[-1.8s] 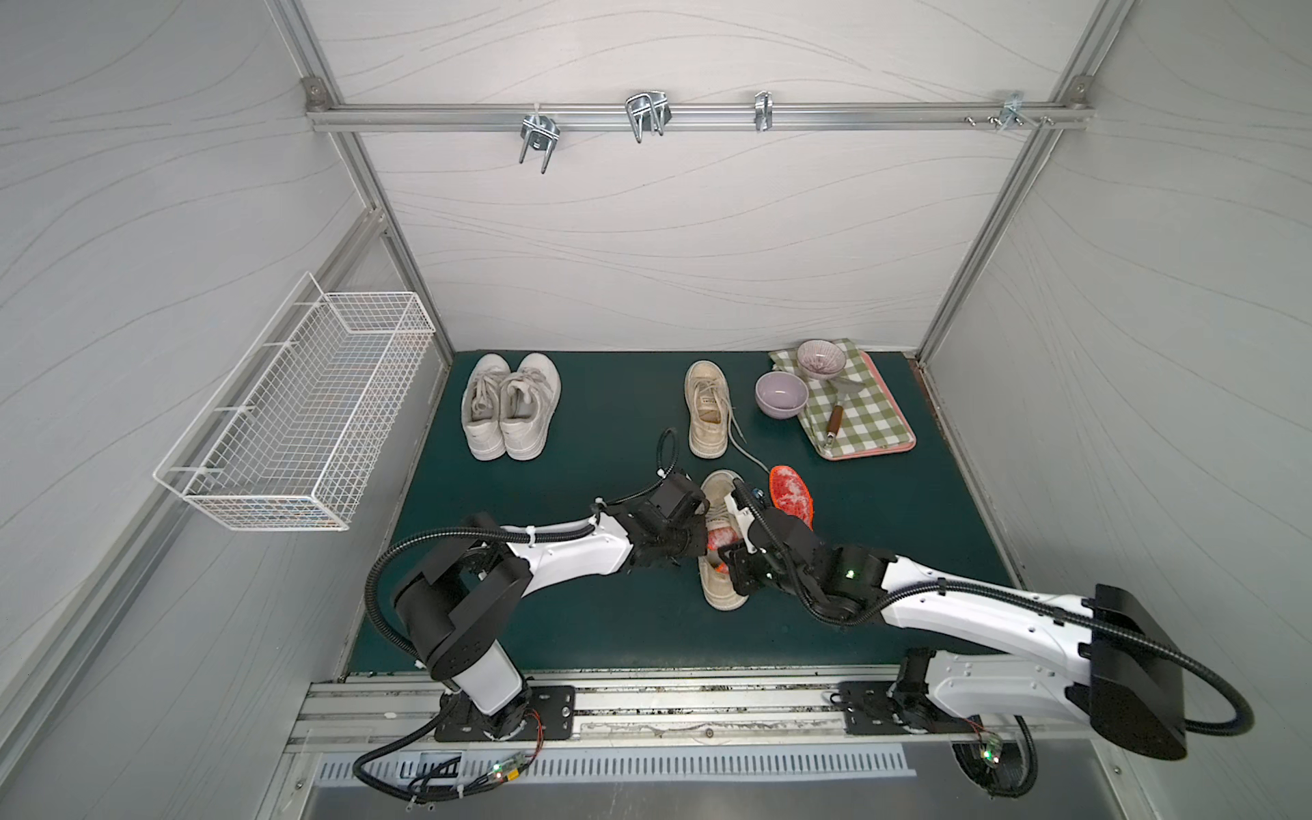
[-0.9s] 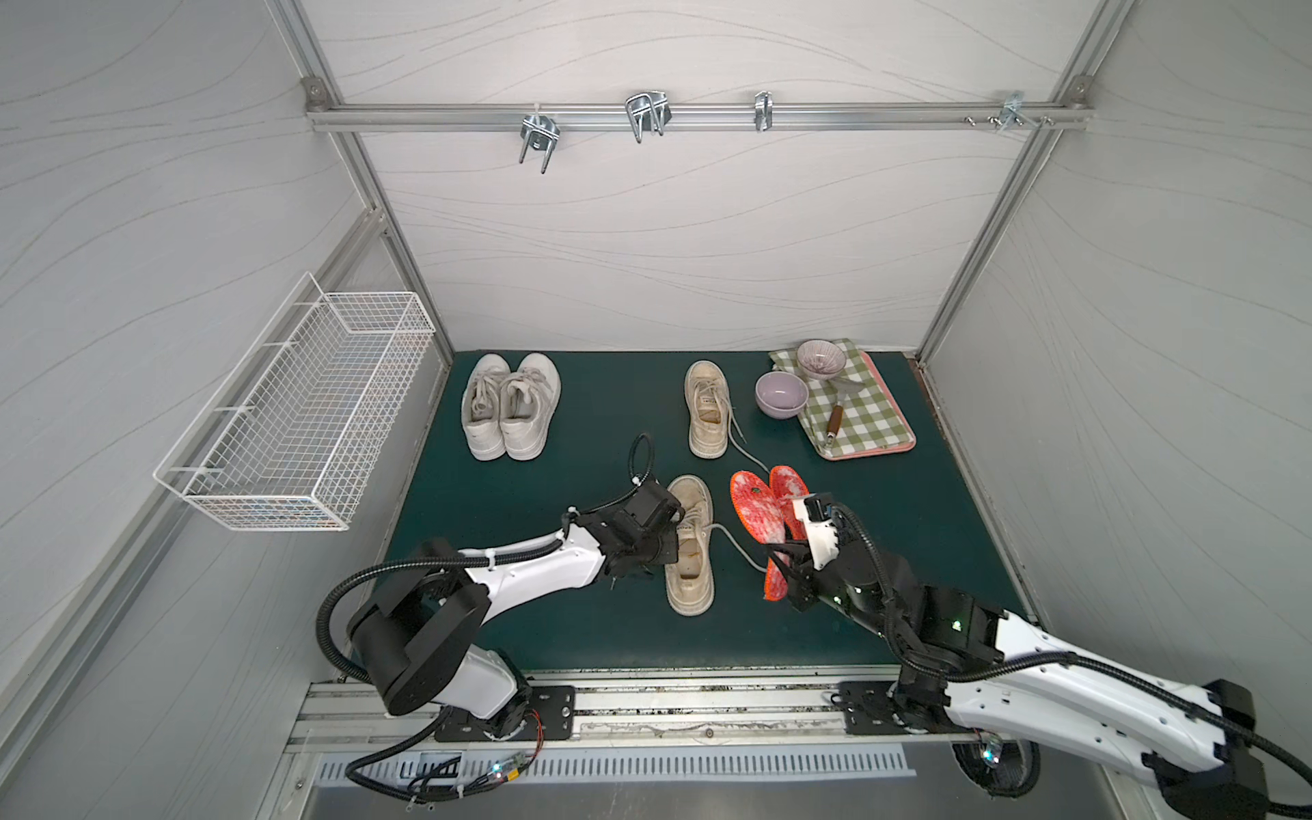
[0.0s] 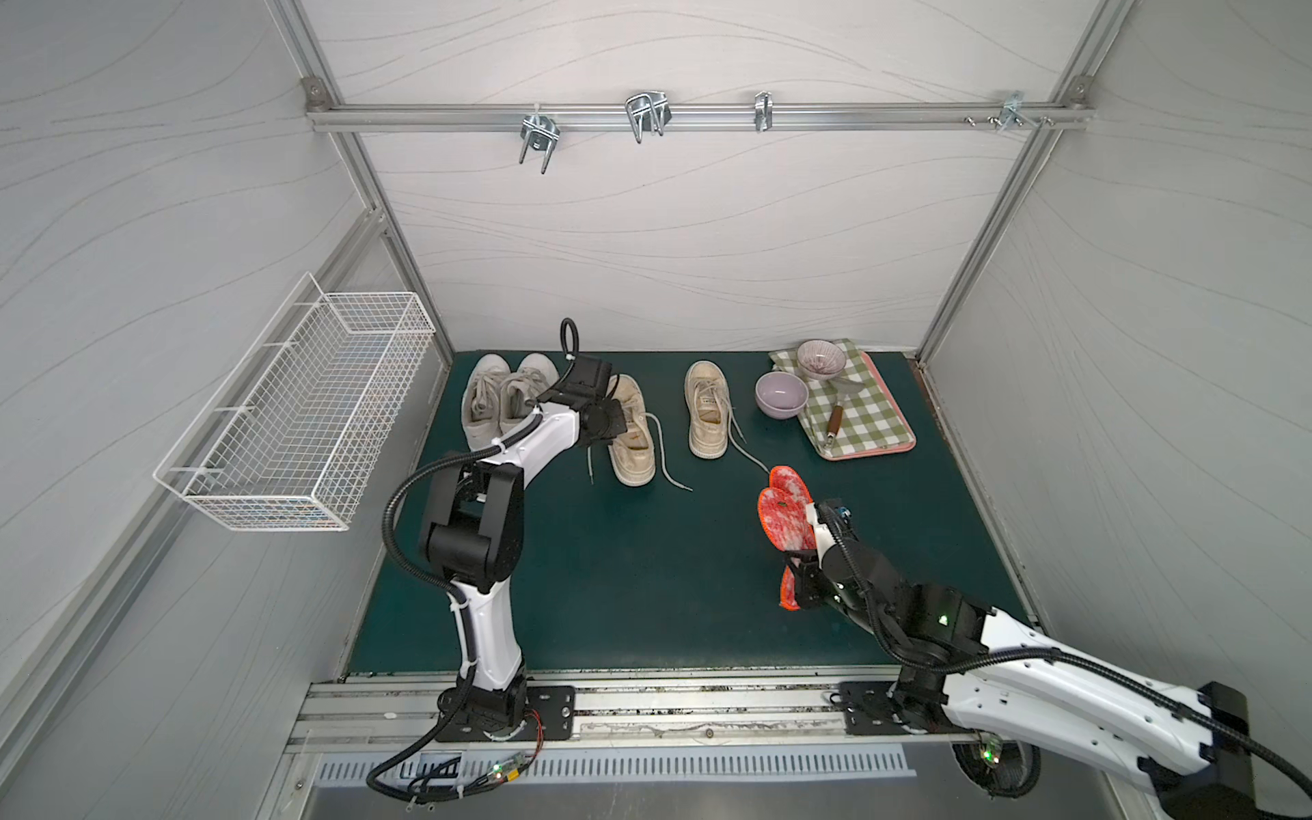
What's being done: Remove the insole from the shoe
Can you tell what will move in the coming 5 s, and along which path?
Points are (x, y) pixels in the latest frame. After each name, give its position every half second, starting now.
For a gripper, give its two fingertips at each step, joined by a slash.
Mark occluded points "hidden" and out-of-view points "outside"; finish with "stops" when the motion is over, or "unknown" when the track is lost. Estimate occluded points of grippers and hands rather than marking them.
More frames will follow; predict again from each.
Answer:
beige sneaker: (629, 430) (650, 408) (660, 414) stops
red insole: (783, 543) (785, 547) (779, 529) (763, 522) stops
left gripper: (613, 433)/(621, 430) (633, 406)/(642, 404) (642, 414)/(656, 412) (611, 466)/(635, 452) (600, 509)/(628, 486) (597, 511)/(625, 487) (597, 508)/(625, 484) (588, 458)/(614, 438) (568, 418)/(595, 403) (549, 400)/(575, 390) (549, 404)/(560, 400)
right gripper: (791, 572)/(797, 578) (791, 574)/(797, 580) (777, 549)/(783, 558) (757, 531)/(764, 539) (741, 524)/(748, 532) (741, 524)/(748, 533) (741, 529)/(749, 539) (751, 531)/(763, 549) (764, 542)/(778, 566) (779, 562)/(792, 587) (783, 564)/(795, 590)

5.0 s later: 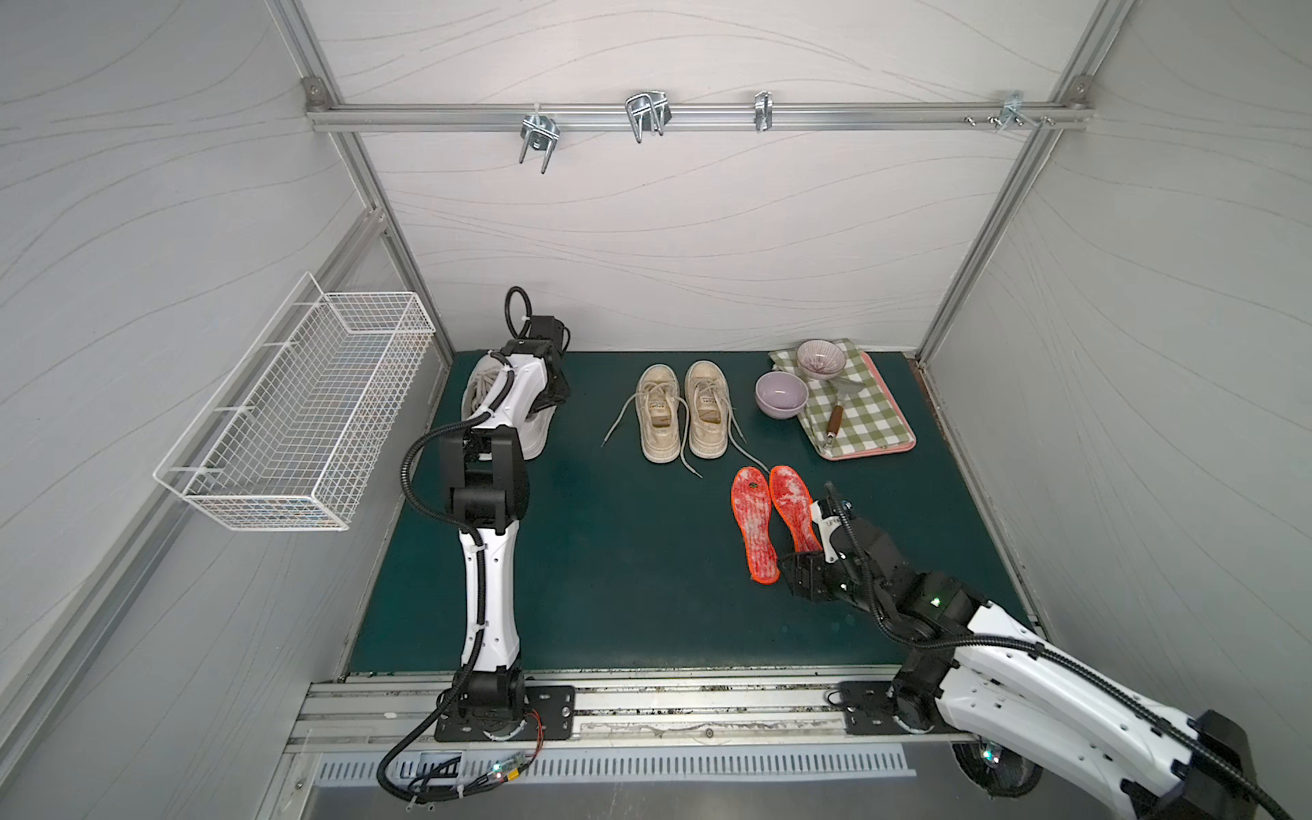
white sneaker: (529, 406) (541, 449) (553, 496) (579, 530) (624, 537) (627, 535) (627, 535) (635, 537) (655, 547) (673, 558) (679, 562)
left gripper: (549, 404)/(560, 400) (560, 452)/(570, 448) (571, 504)/(581, 500) (596, 544)/(607, 540) (645, 558)/(656, 554) (625, 560)/(639, 548) (604, 567)/(618, 548) (609, 573)/(622, 560) (623, 577)/(632, 570) (637, 587)/(645, 580) (642, 590)/(650, 584)
right gripper: (783, 564)/(795, 590) (779, 561)/(791, 587) (774, 558)/(786, 584) (769, 553)/(781, 580) (761, 546)/(776, 575) (742, 544)/(757, 572) (718, 545)/(735, 573) (707, 549)/(725, 576) (704, 553)/(724, 579) (698, 551)/(715, 574) (696, 546)/(707, 560)

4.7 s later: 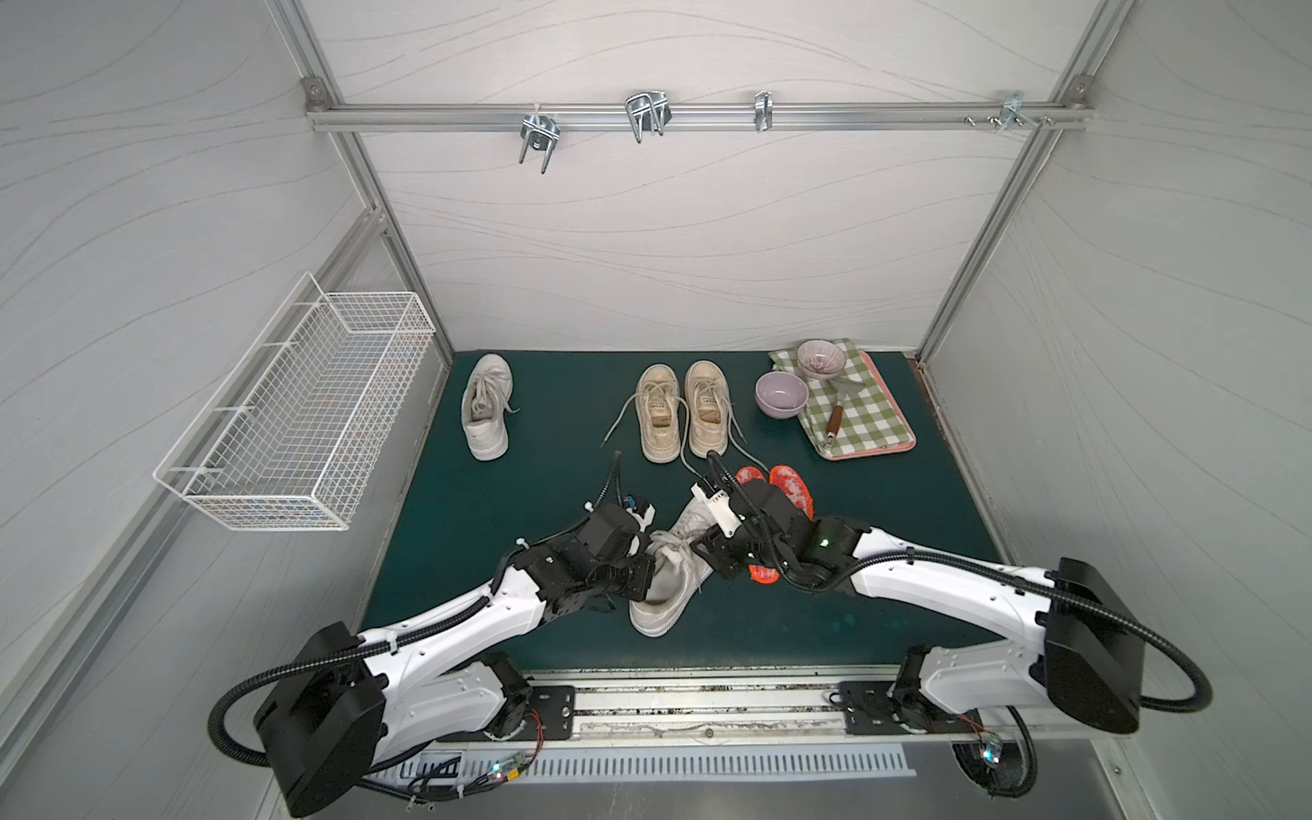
white sneaker: (679, 562) (679, 562) (679, 562) (679, 562) (677, 560) (657, 553) stops
left gripper: (642, 590)/(650, 584) (642, 590)/(650, 584) (641, 590)/(649, 584) (640, 590)/(648, 584) (638, 590)/(647, 584) (623, 590)/(631, 584) stops
right gripper: (693, 549)/(707, 568) (699, 543)/(707, 553) (743, 518)/(749, 526) (785, 496)/(789, 502) (783, 487)/(789, 501) (736, 497)/(745, 521) (696, 529)/(711, 556) (673, 548)/(694, 575) (666, 545)/(687, 572) (669, 551)/(687, 575) (675, 552)/(687, 567)

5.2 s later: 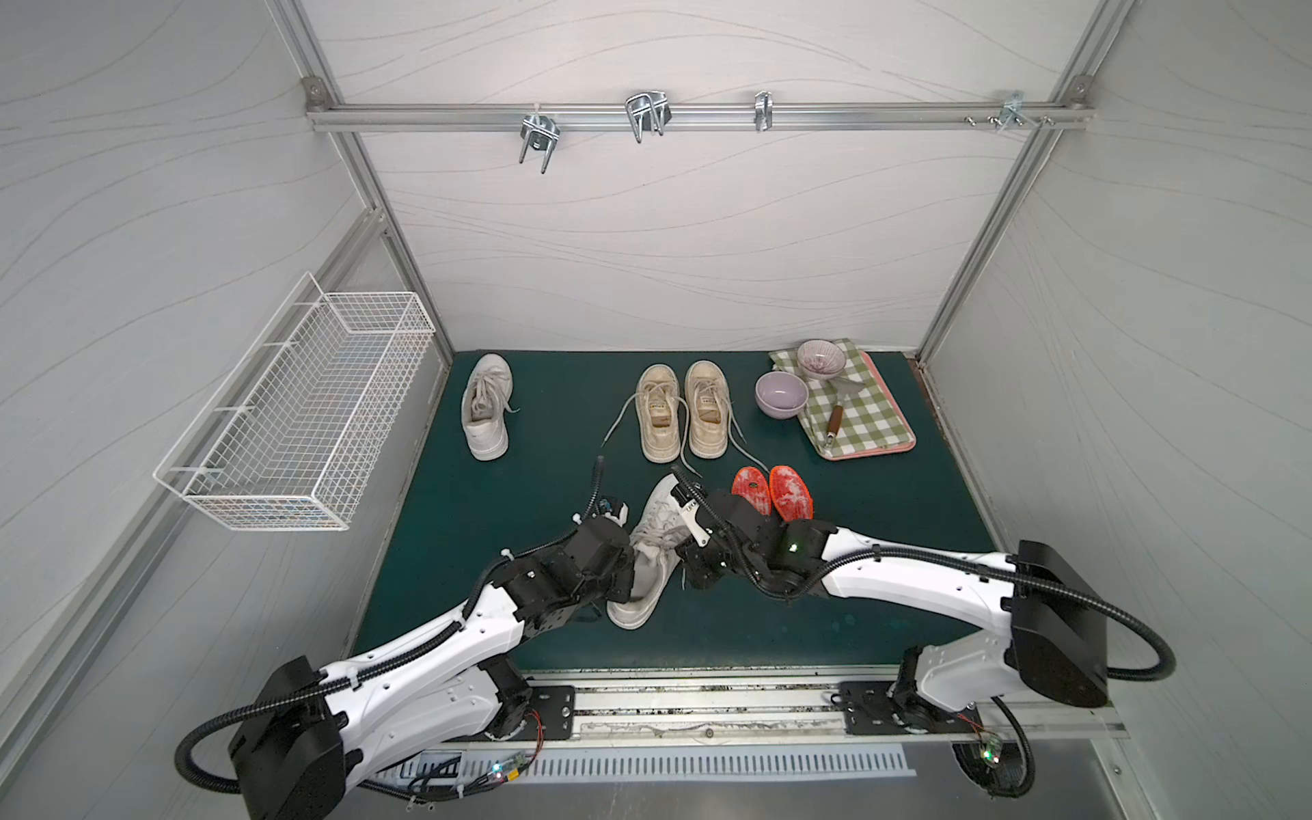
right gripper: (679, 551)/(687, 562) (720, 536)/(724, 543) (761, 519)/(765, 525) (769, 519)/(773, 527) (752, 534)/(761, 548) (729, 552)/(743, 575) (700, 555)/(718, 582) (668, 547)/(689, 576) stops

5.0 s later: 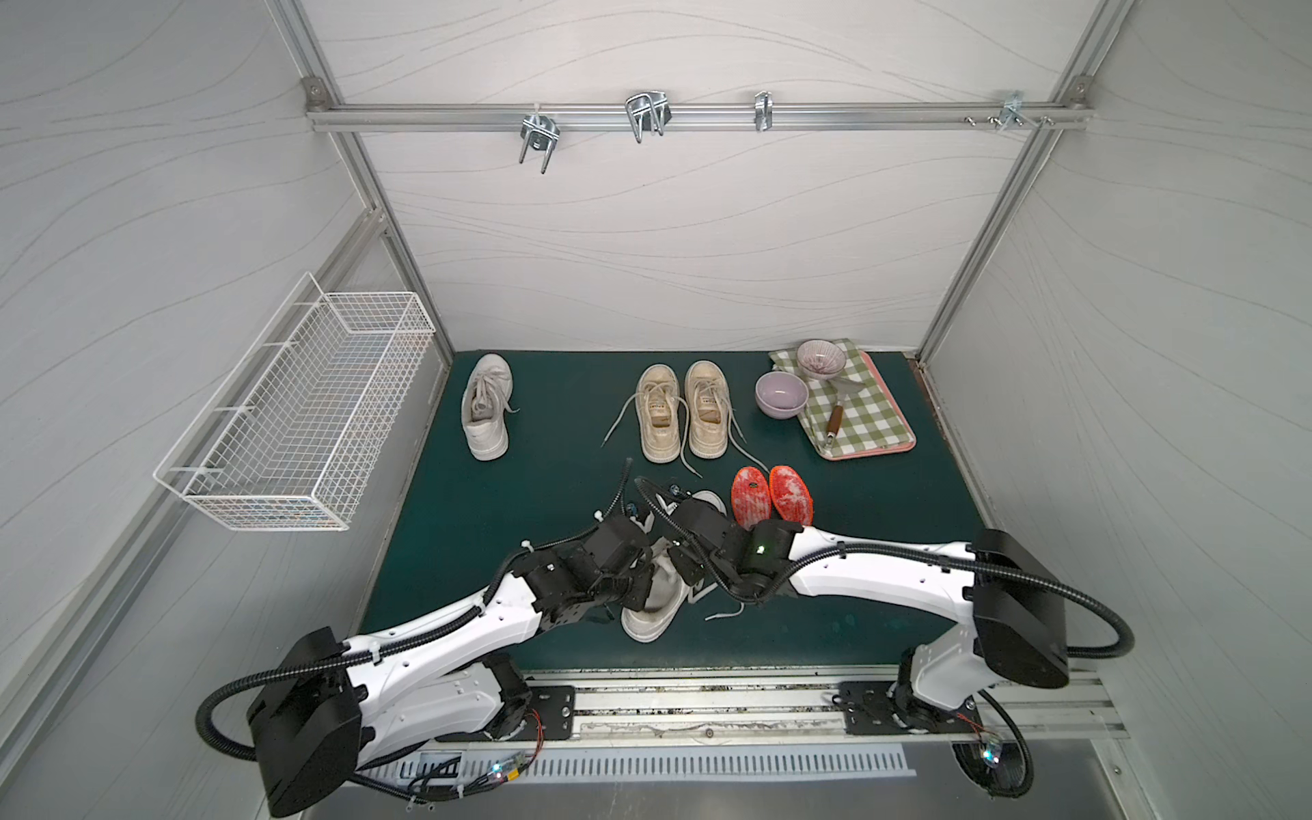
left gripper: (638, 601)/(646, 594) (636, 597)/(644, 591) (638, 593)/(646, 587) (638, 594)/(646, 588) (641, 594)/(649, 588) (640, 599)/(648, 593) (636, 597)/(645, 591) (641, 591)/(653, 585) (651, 586)/(672, 574) (648, 579)/(676, 562) (654, 567)/(672, 556)
right gripper: (668, 556)/(689, 584) (666, 546)/(685, 570) (667, 533)/(680, 548) (680, 536)/(688, 546) (686, 511)/(692, 518) (672, 465)/(678, 471) (668, 460)/(679, 476) (686, 504)/(701, 527) (693, 533)/(709, 558) (693, 540)/(709, 567) (693, 545)/(707, 568)

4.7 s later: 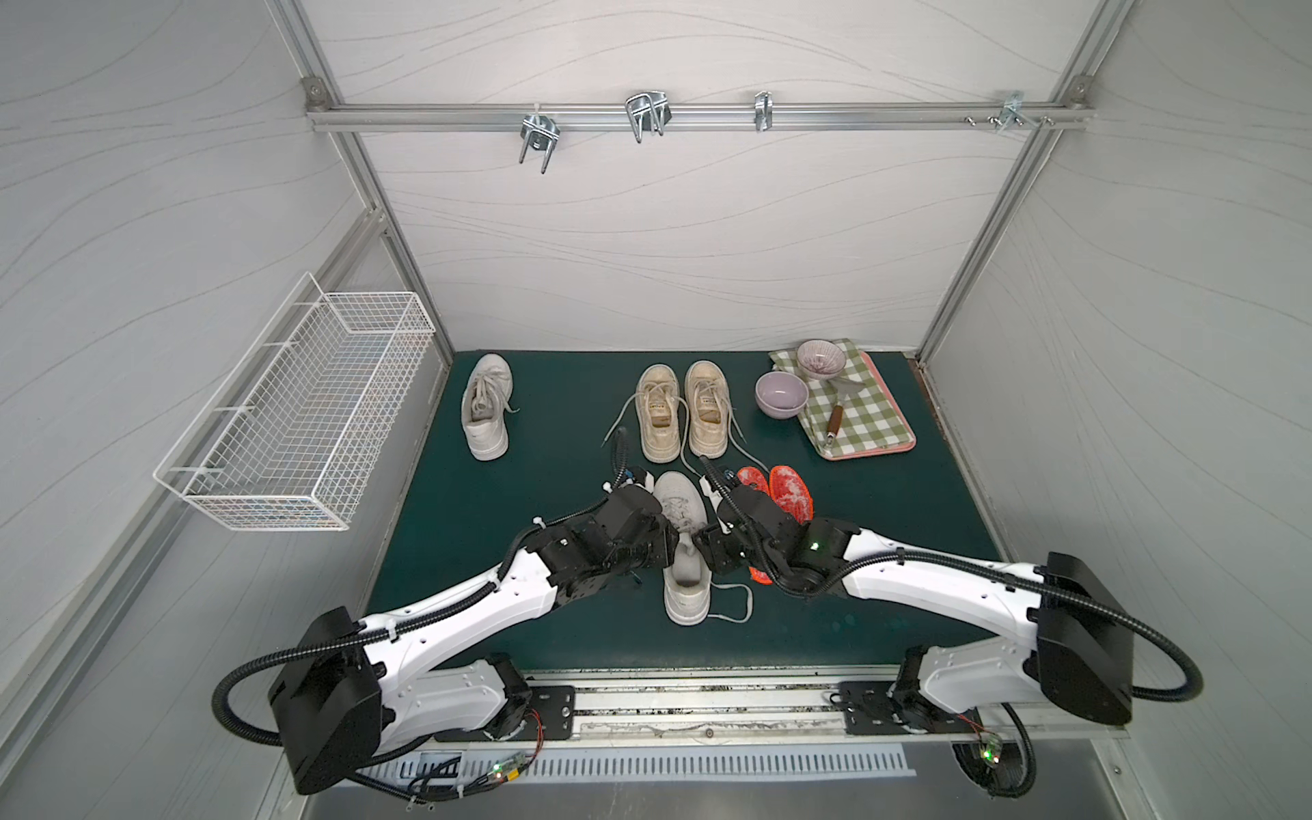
left gripper: (644, 576)/(672, 558) (660, 562)/(672, 556) (660, 560)/(668, 553) (655, 555)/(663, 549) (657, 552)/(665, 546) (656, 565)/(666, 552) (653, 566)/(663, 555) (651, 564)/(661, 557) (656, 566)/(664, 560) (668, 562)/(676, 556) (681, 541)/(689, 535)

